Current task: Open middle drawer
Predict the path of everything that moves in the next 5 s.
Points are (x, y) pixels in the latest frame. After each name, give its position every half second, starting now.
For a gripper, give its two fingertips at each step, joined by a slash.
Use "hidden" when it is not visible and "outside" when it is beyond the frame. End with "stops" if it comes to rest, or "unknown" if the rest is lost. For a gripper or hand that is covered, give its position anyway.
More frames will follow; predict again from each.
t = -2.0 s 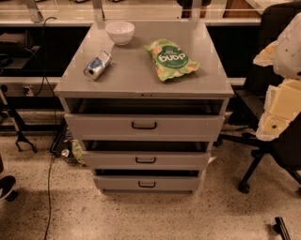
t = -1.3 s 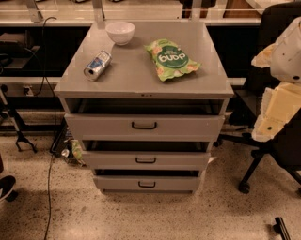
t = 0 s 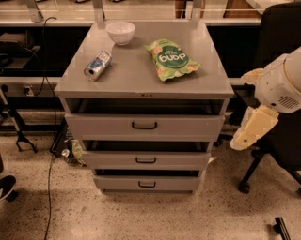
robot gripper: (242, 78)/(235, 147) (236, 83)/(228, 149) (223, 97)/(211, 158) (209, 109)/(197, 165) (204, 114)/(192, 168) (202, 117)/(190, 169) (200, 123)/(188, 173) (197, 127)/(185, 175) (192, 133)/(180, 177) (188, 136)/(176, 178) (183, 139)/(174, 180)

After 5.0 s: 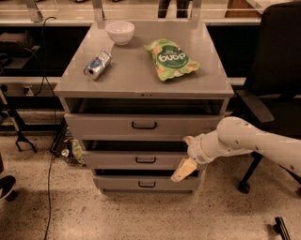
robot gripper: (183, 139)/(174, 180) (181, 142)/(171, 181) (182, 143)/(173, 182) (183, 144)/(174, 182) (183, 145)/(174, 181) (183, 146)/(173, 180) (183, 147)/(170, 177) (179, 152)/(174, 167) (176, 158)/(174, 166) (175, 161)/(173, 169) (174, 160)/(172, 172)

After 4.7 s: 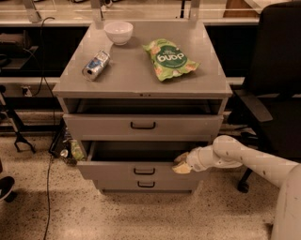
robot gripper: (174, 161)/(173, 169) (174, 159)/(171, 174) (178, 158)/(171, 180) (183, 157)/(173, 187) (184, 157)/(173, 188) (184, 157)/(173, 186) (183, 161)/(174, 182) (184, 164)/(176, 183) (193, 165)/(179, 195) (203, 176)/(185, 204) (213, 186)/(190, 214)

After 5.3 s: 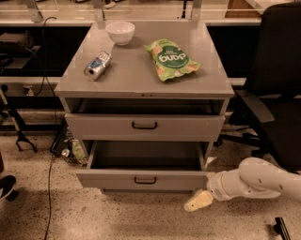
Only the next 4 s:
gray drawer with black handle: (145, 166) (145, 166) (145, 166) (145, 169) (145, 171) (145, 174) stops
robot gripper: (207, 175)/(186, 208) (196, 164)/(180, 198) (190, 158)/(177, 192) (189, 168)/(182, 188) (189, 178)/(187, 185) (190, 186)/(190, 189) (192, 186)/(191, 189) (191, 177)/(186, 188) (199, 166)/(182, 201)

